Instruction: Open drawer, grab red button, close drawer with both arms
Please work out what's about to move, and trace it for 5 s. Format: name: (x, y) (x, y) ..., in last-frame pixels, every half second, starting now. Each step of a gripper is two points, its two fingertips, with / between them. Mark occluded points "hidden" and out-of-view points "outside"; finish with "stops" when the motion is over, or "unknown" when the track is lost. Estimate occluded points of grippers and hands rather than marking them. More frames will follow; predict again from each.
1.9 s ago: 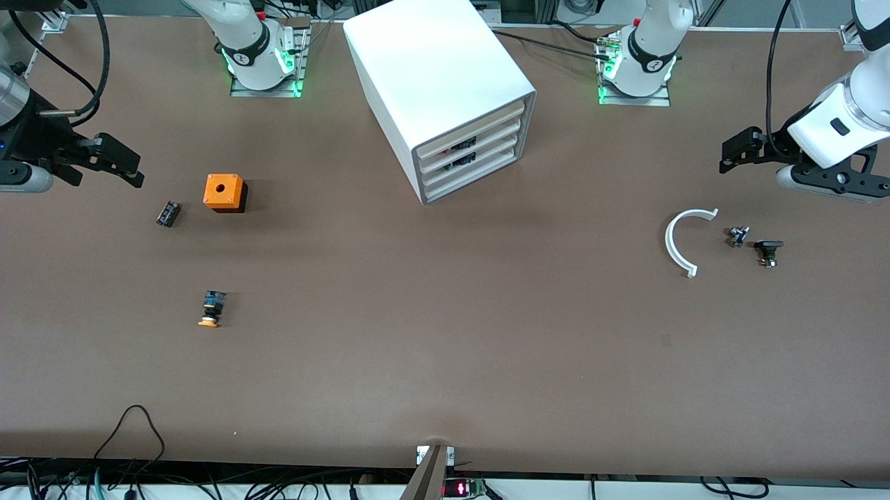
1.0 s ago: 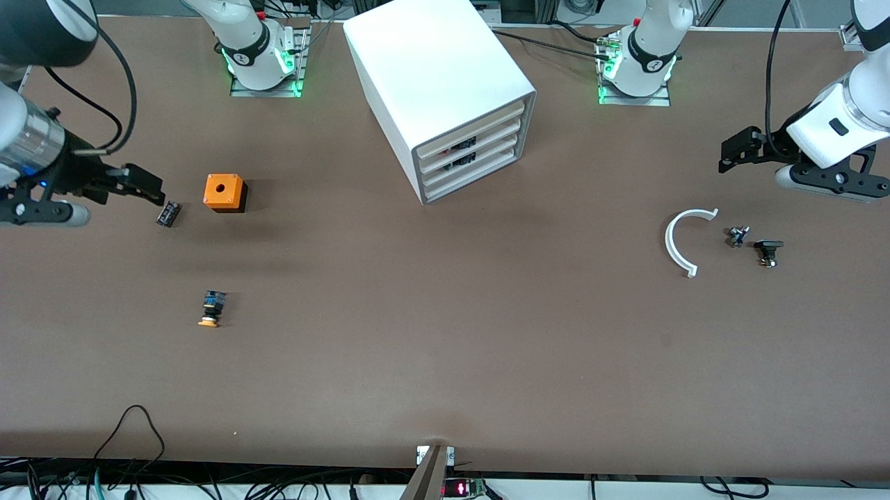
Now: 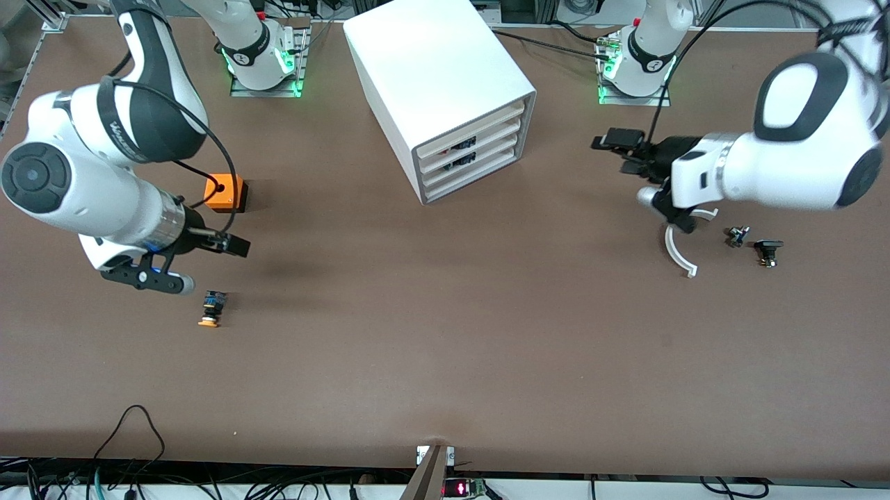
white top drawer: (445, 86) (445, 86) (445, 86) (445, 86) (445, 86) (445, 86) (448, 93) (471, 139) (482, 159) stops
red push button: (460, 144) (460, 144) (460, 144) (460, 144) (460, 144) (460, 144) (462, 149) (486, 192) (497, 210) stops
robot's left gripper: (594, 143)/(621, 166) (554, 156)/(565, 180) (507, 147)/(517, 171) (496, 138)/(500, 154) (488, 129)/(490, 145) (485, 134)/(486, 138) (489, 142)/(490, 146) (517, 188)/(518, 192) (528, 203)/(530, 212) (546, 194)/(554, 221) (582, 204)/(605, 227)
robot's right gripper: (198, 242)/(243, 252) (236, 254)/(278, 269) (264, 258)/(303, 278) (289, 257)/(326, 282) (310, 255)/(345, 283) (333, 250)/(363, 282) (350, 252)/(376, 287) (382, 244)/(407, 280) (427, 220)/(450, 256) (466, 201)/(490, 235) (484, 199)/(507, 231)

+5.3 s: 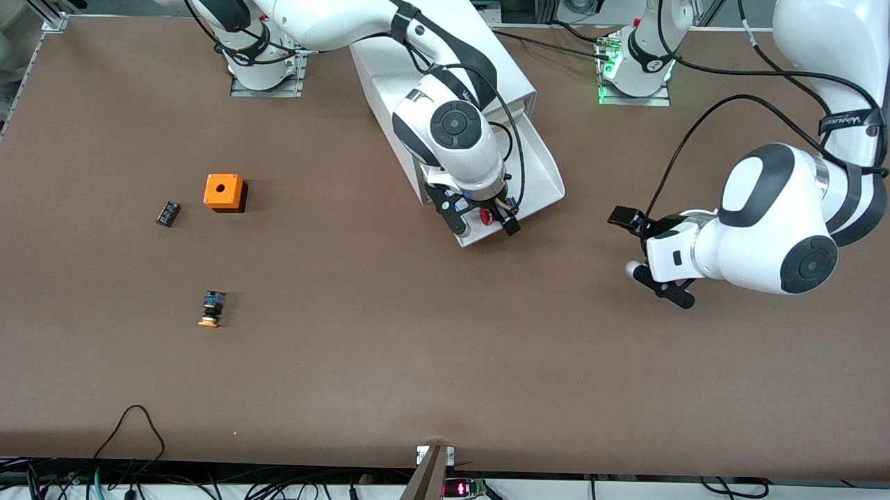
white top drawer: (483, 160) (483, 160) (483, 160) (483, 160) (483, 160) (483, 160) (483, 160) (474, 143) (454, 107) (448, 93) (445, 86)
red push button: (498, 211) (498, 211) (498, 210) (494, 206) (414, 247) (334, 285) (280, 309) (260, 318) stops
robot's left gripper: (611, 218)/(645, 240) (622, 225)/(665, 251) (628, 239)/(674, 263) (625, 255)/(676, 263) (593, 266)/(639, 263) (544, 255)/(581, 242) (510, 243)/(545, 229) (496, 226)/(531, 213) (474, 191)/(509, 177) (462, 176)/(496, 163) (460, 169)/(494, 156)
robot's right gripper: (487, 197)/(509, 228) (490, 194)/(510, 225) (500, 199)/(510, 214) (497, 193)/(510, 207) (424, 237)/(441, 246) (322, 280)/(342, 284) (268, 304)/(286, 304) (249, 315)/(267, 314) (248, 314)/(264, 313) (247, 314)/(265, 313) (229, 323)/(266, 321)

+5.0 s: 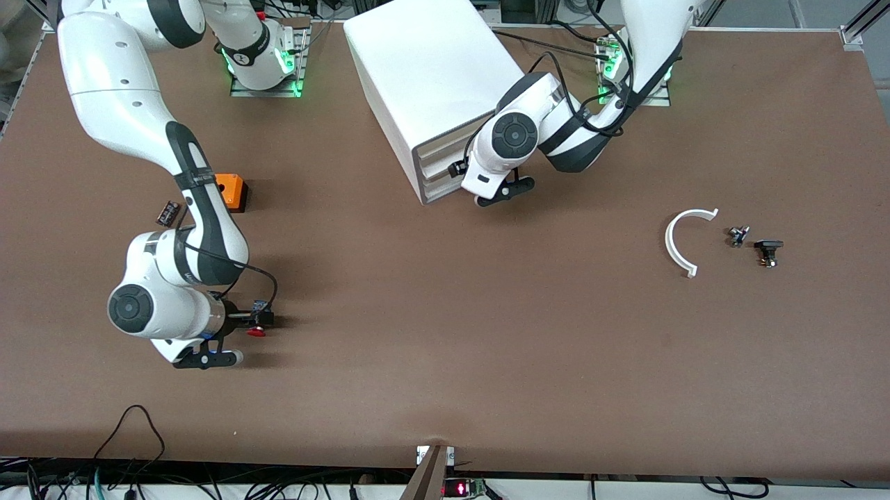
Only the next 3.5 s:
robot's left gripper: (460, 169)/(494, 156) (459, 167)/(493, 153) (481, 182)/(519, 170) (570, 212)/(615, 209) (662, 204)/(712, 211) (714, 189)/(767, 197) (713, 179)/(765, 189) (713, 178)/(765, 188)
robot's right gripper: (230, 322)/(267, 321) (181, 327)/(226, 324) (129, 282)/(180, 284) (71, 224)/(128, 230) (69, 182)/(128, 187) (66, 162)/(126, 168) (86, 159)/(146, 164) (87, 159)/(147, 164)

